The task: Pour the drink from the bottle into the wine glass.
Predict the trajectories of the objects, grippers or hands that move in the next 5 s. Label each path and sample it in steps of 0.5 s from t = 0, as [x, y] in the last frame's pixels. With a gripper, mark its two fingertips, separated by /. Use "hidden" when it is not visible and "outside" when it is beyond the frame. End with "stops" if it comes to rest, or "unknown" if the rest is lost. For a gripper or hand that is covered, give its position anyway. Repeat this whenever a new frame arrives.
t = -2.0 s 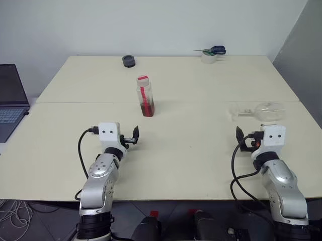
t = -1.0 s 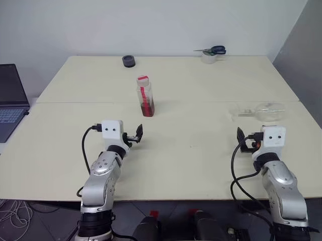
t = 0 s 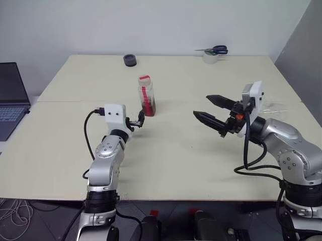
clear drink bottle with red tape: [146, 98] [146, 98] [146, 98] [146, 98] [146, 98] [146, 98] [146, 98] [178, 103] [184, 107] [189, 109] [188, 111]
white bottle cap with red tape: [143, 80] [143, 80] [143, 80] [143, 80] [143, 80] [143, 80] [143, 80] [180, 84] [187, 87] [193, 90] [190, 89]
left gripper: [114, 110]/[142, 110] [122, 101]/[149, 102] [126, 94]/[153, 95] [129, 90]/[155, 90] [130, 88]/[155, 88] [133, 86]/[155, 86] [137, 86]/[153, 86] [175, 90]/[189, 96] [181, 96]/[194, 102] [185, 100]/[198, 107] [190, 99]/[199, 109]
right gripper: [193, 111]/[206, 96] [194, 112]/[207, 96] [194, 112]/[207, 96] [195, 110]/[209, 95] [197, 108]/[212, 93] [198, 108]/[214, 92] [198, 108]/[213, 93] [188, 97]/[204, 81] [183, 95]/[200, 80] [178, 94]/[196, 81] [180, 91]/[191, 78]

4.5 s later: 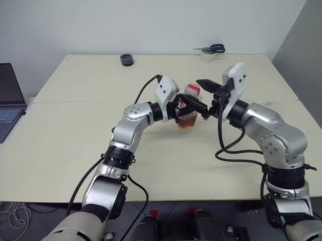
clear drink bottle with red tape: [189, 109] [188, 111] [187, 113] [186, 110] [184, 107] [187, 105] [189, 104] [185, 107] [179, 115] [176, 116] [183, 106]
white bottle cap with red tape: [193, 90] [190, 89] [188, 87] [188, 85] [186, 85] [189, 83] [191, 82] [187, 85] [180, 90] [178, 95] [184, 84]
left gripper: [185, 100]/[198, 107] [190, 99]/[199, 109] [194, 98]/[200, 111] [195, 95]/[199, 108] [190, 92]/[196, 104] [193, 91]/[200, 102] [195, 90]/[201, 101] [192, 93]/[198, 105] [190, 100]/[193, 115] [185, 102]/[189, 115] [188, 92]/[195, 103]
right gripper: [178, 94]/[196, 81] [180, 91]/[191, 78] [181, 88]/[186, 76] [186, 88]/[193, 72] [184, 87]/[205, 70] [180, 88]/[200, 71] [183, 85]/[193, 75] [180, 89]/[188, 77] [179, 95]/[181, 77] [196, 92]/[206, 74] [173, 92]/[192, 76]

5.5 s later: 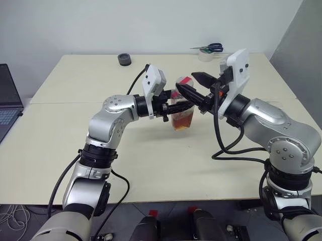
clear drink bottle with red tape: [183, 106] [184, 107] [192, 107] [186, 100] [190, 103] [190, 103] [193, 107] [192, 110] [192, 109] stops
white bottle cap with red tape: [185, 84] [185, 87] [194, 84] [187, 76] [191, 80] [192, 79] [198, 84] [199, 86] [197, 85] stops
left gripper: [188, 92]/[195, 103] [189, 94]/[197, 105] [201, 93]/[206, 107] [191, 85]/[200, 96] [196, 89]/[203, 101] [196, 89]/[203, 101] [201, 92]/[208, 104] [201, 95]/[207, 108] [202, 94]/[208, 107] stops
right gripper: [176, 83]/[191, 74] [182, 81]/[189, 76] [202, 76]/[201, 69] [193, 78]/[214, 62] [175, 87]/[195, 72] [181, 82]/[195, 73] [188, 89]/[199, 76] [192, 92]/[198, 78] [205, 91]/[212, 74] [191, 87]/[206, 68] [190, 83]/[206, 65]

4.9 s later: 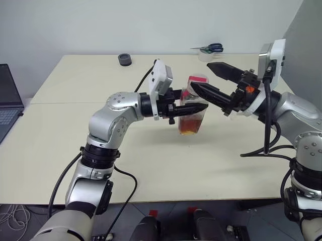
clear drink bottle with red tape: [193, 107] [194, 107] [194, 106] [194, 106] [195, 106] [194, 106] [195, 106] [196, 106] [197, 105] [163, 77] [127, 88]
white bottle cap with red tape: [198, 83] [198, 83] [199, 82] [199, 81] [205, 69] [238, 92] [256, 129] [255, 141] [254, 140] [254, 140] [257, 141]
left gripper: [202, 93]/[208, 105] [202, 92]/[209, 104] [203, 91]/[209, 104] [203, 91]/[210, 103] [204, 92]/[210, 104] [203, 92]/[209, 105] [204, 92]/[210, 105] [205, 92]/[212, 104] [206, 91]/[212, 104] [158, 65]/[175, 69] [117, 75]/[133, 76]
right gripper: [190, 83]/[207, 64] [188, 83]/[204, 65] [186, 84]/[201, 67] [187, 83]/[198, 69] [194, 70]/[203, 59] [228, 91]/[240, 85] [245, 122]/[263, 121] [240, 132]/[267, 131] [242, 128]/[269, 128] [206, 113]/[222, 92] [196, 110]/[209, 89]

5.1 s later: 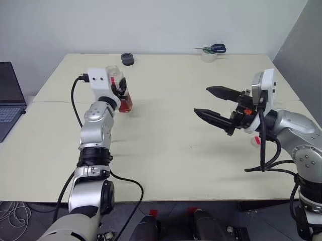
clear drink bottle with red tape: [120, 90] [124, 98] [127, 99] [126, 100] [126, 100] [124, 100] [122, 101] [122, 101] [121, 101] [119, 102] [117, 103]
white bottle cap with red tape: [257, 142] [257, 142] [257, 142] [257, 142] hidden hidden hidden hidden hidden hidden [247, 138]
clear wine glass: [258, 111] [258, 111] [258, 111] [258, 111] [258, 111] [257, 111] [254, 110] [254, 110] [247, 108] [230, 102] [213, 96]
left gripper: [109, 77]/[125, 77] [114, 86]/[130, 87] [109, 88]/[135, 88] [111, 103]/[139, 103] [124, 124]/[151, 127] [164, 125]/[179, 139] [167, 123]/[182, 140] [158, 120]/[174, 136] [153, 121]/[169, 137] [149, 125]/[165, 141] [145, 128]/[161, 145]
right gripper: [194, 109]/[206, 88] [192, 105]/[206, 85] [190, 103]/[205, 84] [190, 106]/[205, 86] [204, 115]/[222, 103] [235, 109]/[248, 116] [243, 103]/[246, 117] [242, 102]/[244, 115] [235, 102]/[237, 111] [221, 104]/[225, 108] [208, 106]/[213, 106]

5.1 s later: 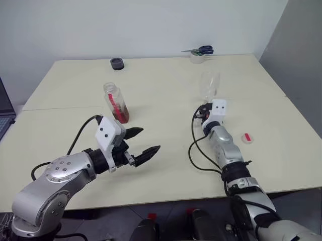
clear drink bottle with red tape: [117, 103] [115, 104] [112, 104] [108, 105] [108, 105] [110, 104] [115, 103] [118, 102] [118, 102] stops
clear wine glass: [209, 94] [192, 99] [176, 102] [160, 104] [160, 104] [162, 104] [166, 103] [169, 103] [170, 103] stops
left gripper: [144, 129]/[160, 146] [133, 134]/[152, 149] [124, 139]/[144, 152] [114, 144]/[136, 155] [106, 145]/[130, 157] [108, 138]/[132, 150] [96, 133]/[120, 139] [87, 123]/[112, 124] [94, 111]/[117, 114] [103, 101]/[125, 106] [106, 93]/[128, 97]
right gripper: [205, 106]/[210, 105] [189, 111]/[194, 110] [173, 113]/[179, 111] [157, 115]/[163, 112] [154, 116]/[166, 110] [154, 123]/[170, 113] [175, 130]/[189, 115] [186, 134]/[196, 113] [183, 132]/[192, 109] [180, 128]/[191, 105] [180, 126]/[191, 104]

